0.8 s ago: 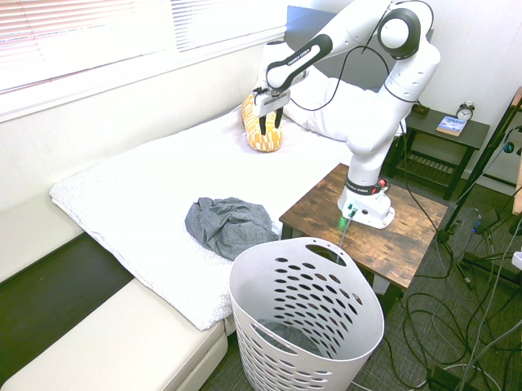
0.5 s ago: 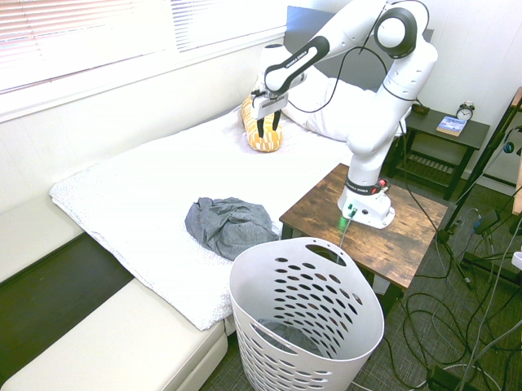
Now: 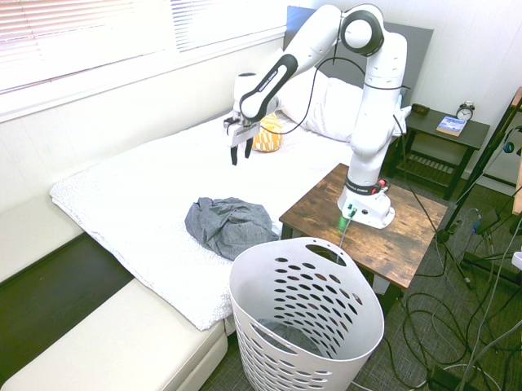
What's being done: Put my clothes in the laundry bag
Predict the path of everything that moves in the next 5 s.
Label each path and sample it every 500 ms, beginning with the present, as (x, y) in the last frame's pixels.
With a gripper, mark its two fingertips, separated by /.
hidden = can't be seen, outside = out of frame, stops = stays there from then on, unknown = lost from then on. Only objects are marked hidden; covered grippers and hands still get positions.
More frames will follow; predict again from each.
gray shirt: (231, 226) (231, 226) (231, 227) (231, 228) (232, 228) (232, 228) (231, 226) (222, 212) (256, 215) (321, 248) (334, 306)
robot gripper: (234, 165)/(247, 158) (230, 205)/(242, 198) (230, 224)/(239, 216) (231, 230)/(238, 224) (232, 235)/(237, 229) (232, 232)/(236, 228) (231, 225)/(233, 221) (219, 189)/(221, 185) (259, 182)/(258, 178) (331, 208)/(326, 203) (338, 270)/(333, 262)

